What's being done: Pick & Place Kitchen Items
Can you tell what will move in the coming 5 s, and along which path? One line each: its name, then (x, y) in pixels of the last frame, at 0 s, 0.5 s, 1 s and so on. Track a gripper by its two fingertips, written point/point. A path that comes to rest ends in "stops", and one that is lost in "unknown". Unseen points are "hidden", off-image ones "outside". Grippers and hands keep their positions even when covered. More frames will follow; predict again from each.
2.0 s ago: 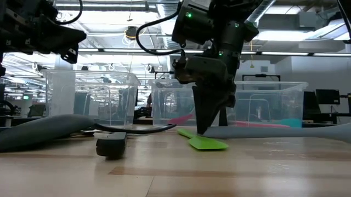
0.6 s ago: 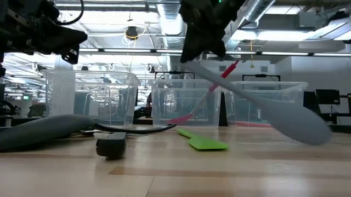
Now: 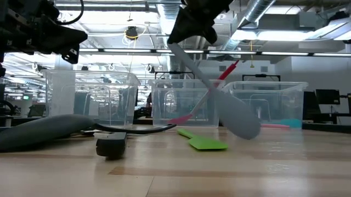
gray silicone spoon: (226, 102) (207, 77) (188, 51) (172, 35) (169, 57) (166, 80) (167, 92) (168, 97) (169, 100) stops
robot's right gripper: (171, 42)/(171, 42) (167, 24)/(167, 24) outside outside (172, 17)/(172, 17) (167, 37)/(167, 37) (169, 51)/(169, 51) (170, 53)/(171, 53) (169, 49)/(171, 50) (172, 40)/(178, 43) (179, 37)/(185, 40)

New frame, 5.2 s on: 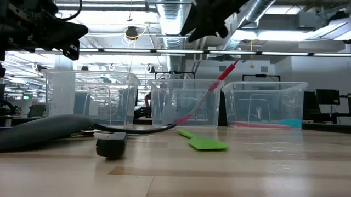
black serving spoon: (63, 130) (63, 130) (63, 130) (61, 130) (58, 131) (60, 134) (61, 135) (60, 135) (112, 131) (200, 123) (248, 111)
green spatula: (203, 141) (203, 141) (203, 141) (203, 141) (203, 141) (203, 141) (203, 141) (203, 141) (204, 140) (205, 138) (216, 134)
black-handled knife: (112, 144) (112, 144) (112, 144) (114, 144) (117, 143) (118, 143) (118, 143) (118, 143) (147, 142) (196, 140) (241, 138)
robot's right gripper: (182, 35)/(189, 40) (175, 73)/(187, 77) (167, 106)/(184, 110) (160, 106)/(178, 112) (149, 122)/(168, 128) (135, 128)/(152, 136) (137, 123)/(151, 130) (136, 120)/(150, 127) (136, 124)/(151, 129) (143, 129)/(152, 131) (147, 128)/(148, 128)

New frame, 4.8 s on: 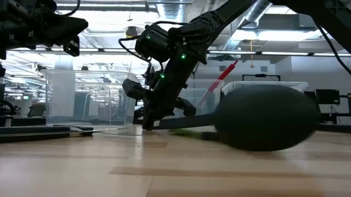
black serving spoon: (253, 118) (237, 87) (210, 24) (194, 33) (185, 48) (186, 70) (186, 86) (186, 99) (185, 103) (190, 105) (190, 107)
green spatula: (206, 137) (216, 134) stops
black-handled knife: (225, 139) (241, 138) stops
robot's right gripper: (145, 130)/(146, 131) (143, 99)/(143, 99) outside outside outside (188, 10)/(188, 10) (183, 16)/(184, 17) (182, 11)/(183, 15) (190, 27)/(199, 30) (197, 50)/(207, 53) (192, 27)/(202, 34)

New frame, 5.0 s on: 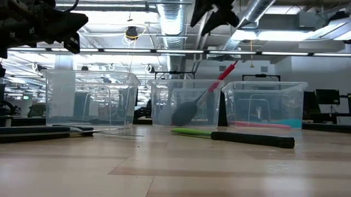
green spatula: (216, 134) (216, 134) (216, 134) (216, 134) (221, 135) (226, 135) (224, 114) (215, 65) (227, 15) (259, 50) (266, 69)
robot's left gripper: (87, 19)/(87, 19) (88, 20)/(88, 20) (90, 25)/(90, 25) stops
robot's right gripper: (192, 27)/(202, 34) (197, 60)/(209, 68) (210, 112)/(218, 111) (226, 131)/(232, 130) (249, 142)/(253, 142) (269, 149)/(269, 148) (260, 149)/(260, 149) (234, 97)/(234, 97) (230, 28)/(230, 28) (272, 58)/(272, 58) (284, 72)/(284, 71)

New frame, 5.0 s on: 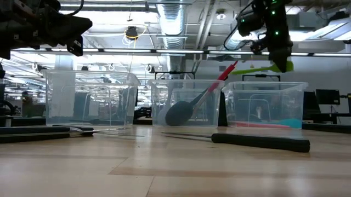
green spatula: (266, 69) (268, 84) (267, 88) (271, 115) (273, 121) stops
robot's left gripper: (91, 23)/(91, 23) (91, 23)/(91, 23) (91, 22)/(91, 22) (91, 22)/(91, 22) (91, 22)/(91, 22) (91, 22)/(91, 22) (91, 21)/(91, 21) (91, 20)/(91, 20) (88, 2)/(88, 2) outside outside
robot's right gripper: (284, 72)/(284, 71) (284, 83)/(284, 83) (286, 87)/(285, 87) (286, 89)/(285, 87) (250, 51)/(256, 53) (240, 41)/(242, 47) (224, 76)/(225, 81) (218, 72)/(220, 78) (211, 15)/(212, 27) outside/(221, 0) outside

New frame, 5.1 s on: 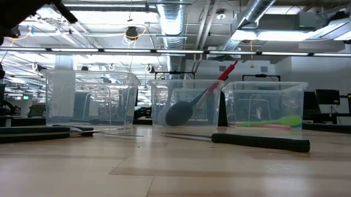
robot's left gripper: outside outside outside (121, 3)/(121, 3) (115, 43)/(115, 42) (106, 55)/(106, 51) (107, 58)/(104, 48) (103, 83)/(100, 74) (95, 75)/(88, 64) (56, 110)/(58, 106) (79, 112)/(76, 108)
robot's right gripper: outside outside outside outside/(285, 8) outside/(287, 14) (297, 24)/(285, 34) (286, 39)/(279, 47) (319, 23)/(303, 30) stops

